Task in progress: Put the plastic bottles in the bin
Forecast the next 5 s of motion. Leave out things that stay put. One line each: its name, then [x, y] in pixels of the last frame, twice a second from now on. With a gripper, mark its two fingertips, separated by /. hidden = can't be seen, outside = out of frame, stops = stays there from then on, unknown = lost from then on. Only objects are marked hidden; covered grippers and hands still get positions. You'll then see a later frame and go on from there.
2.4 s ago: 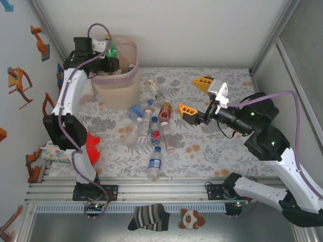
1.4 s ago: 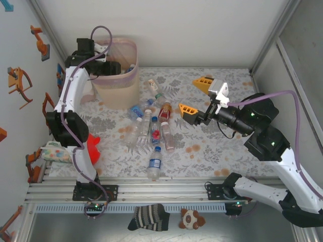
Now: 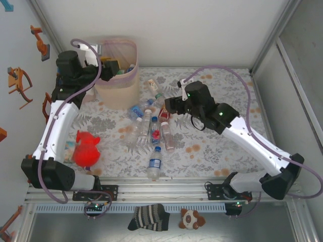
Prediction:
square clear bottle with white label: [168, 137] [168, 137] hidden hidden hidden [176, 119] [170, 113] [167, 110] [163, 109] [161, 109] [157, 102]
robot's left gripper: [109, 58]/[117, 60] [115, 69]/[123, 72] [115, 69]/[123, 71] [115, 69]/[123, 71] [115, 66]/[122, 69] [120, 66]/[127, 69] [138, 77]/[145, 85] [154, 91]/[161, 105] [163, 100]/[168, 115] [168, 103]/[171, 114] [163, 100]/[166, 110]
robot's right gripper: [168, 100]/[183, 97] [162, 126]/[176, 123] [163, 146]/[175, 142] [166, 148]/[174, 146] [176, 142]/[184, 139] [188, 129]/[192, 121] [185, 116]/[185, 109] [181, 108]/[179, 102] [178, 107]/[175, 101] [176, 107]/[173, 102] [182, 111]/[176, 96]

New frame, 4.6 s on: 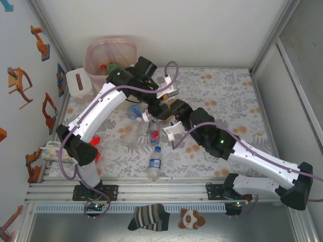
square clear bottle with white label: [161, 109] [155, 100] [130, 72] [115, 57] [118, 60] [121, 64] [122, 66] stops
robot's left gripper: [168, 103]/[171, 114] [160, 97]/[164, 107] [134, 64]/[143, 71] [103, 39]/[115, 42] [116, 48]/[126, 48] [124, 66]/[133, 64] [122, 68]/[134, 66] [114, 58]/[128, 56] [115, 60]/[128, 60] [122, 85]/[135, 88] [123, 116]/[136, 119]
robot's right gripper: [176, 107]/[173, 102] [183, 112]/[178, 96] [187, 116]/[185, 98] [188, 117]/[187, 99] [187, 119]/[186, 101] [187, 119]/[187, 101] [187, 119]/[187, 101] [184, 115]/[188, 97] [184, 102]/[200, 87] [187, 98]/[206, 89] [185, 100]/[204, 91]

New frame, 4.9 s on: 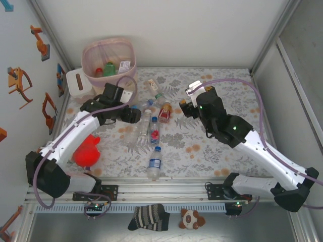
water bottle with blue cap and dark blue label: [155, 163] [155, 163] [155, 164] [155, 164] [155, 164] [156, 157] [152, 135] [135, 107] [120, 74] [108, 58] [101, 57]
robot's left gripper: [123, 110]/[136, 113] [126, 129]/[139, 131] [141, 145]/[156, 146] [148, 155]/[163, 155] [152, 157]/[162, 158] [155, 150]/[165, 151] [147, 126]/[156, 127] [127, 97]/[137, 97] [110, 63]/[121, 64] [97, 40]/[107, 41] [96, 55]/[105, 56]
robot's right gripper: [185, 99]/[204, 90] [185, 102]/[203, 93] [189, 103]/[208, 95] [194, 101]/[213, 94] [197, 102]/[216, 95] [195, 103]/[214, 95] [189, 106]/[207, 96] [187, 99]/[205, 90] [186, 94]/[204, 84] stops

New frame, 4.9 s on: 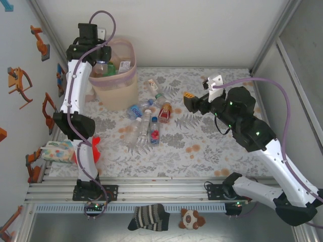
green bottle: [109, 71] [110, 70] [111, 70] [114, 68] [119, 67] stops
square clear bottle with white label: [124, 68] [124, 68] [124, 68] [126, 66] [129, 64] stops
water bottle with blue cap and dark blue label: [101, 55] [101, 62] [101, 64] [103, 64] [106, 62] [108, 61] stops
robot's left gripper: [96, 50]/[105, 51] [93, 65]/[101, 65] [95, 71]/[103, 70] [99, 70]/[107, 69] [100, 68]/[112, 66] [98, 68]/[112, 67] [96, 63]/[111, 61] [98, 56]/[114, 56] [113, 78]/[128, 79] [118, 111]/[131, 112] [124, 125]/[136, 125]
robot's right gripper: [186, 92]/[203, 82] [186, 92]/[203, 82] [186, 92]/[203, 82] [186, 92]/[204, 82] [186, 92]/[204, 82] [187, 92]/[205, 82] [187, 92]/[205, 82] [186, 92]/[203, 82] [183, 92]/[201, 83] [181, 93]/[198, 83] [180, 93]/[197, 84]

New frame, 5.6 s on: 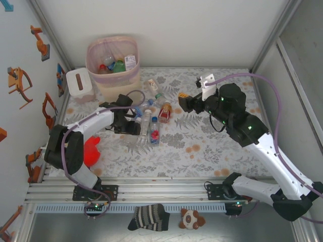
wide clear bottle with white cap: [133, 133] [132, 132] [131, 130] [129, 118] [123, 93] [115, 64] [110, 41] [102, 51] [101, 59] [104, 65] [105, 66]
robot's left gripper: [124, 130]/[136, 131] [126, 132]/[137, 133] [126, 130]/[136, 131] [124, 119]/[134, 120] [117, 95]/[126, 94] [110, 65]/[119, 63] [106, 45]/[114, 42] [93, 54]/[102, 52] [93, 60]/[103, 59] [99, 69]/[108, 68] [98, 67]/[112, 66]
robot's right gripper: [180, 93]/[197, 84] [181, 93]/[198, 84] [181, 93]/[198, 84] [182, 93]/[199, 83] [183, 90]/[200, 80] [182, 88]/[200, 78] [182, 87]/[199, 76] [183, 87]/[201, 76] [184, 88]/[202, 78] [186, 91]/[204, 80] [187, 91]/[204, 81]

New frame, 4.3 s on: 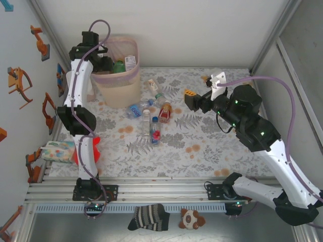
slim clear bottle with white cap: [146, 124] [146, 124] [146, 124] [146, 124] [146, 124] [146, 124] [146, 124] [146, 124] [146, 124] [146, 124] [145, 115]
robot's left gripper: [98, 67]/[107, 66] [98, 69]/[112, 68] [95, 62]/[110, 60] [100, 54]/[111, 53] [115, 62]/[127, 62] [125, 87]/[136, 87] [134, 106]/[147, 106] [139, 112]/[150, 112] [142, 116]/[151, 117] [143, 118]/[150, 118] [141, 114]/[148, 114]

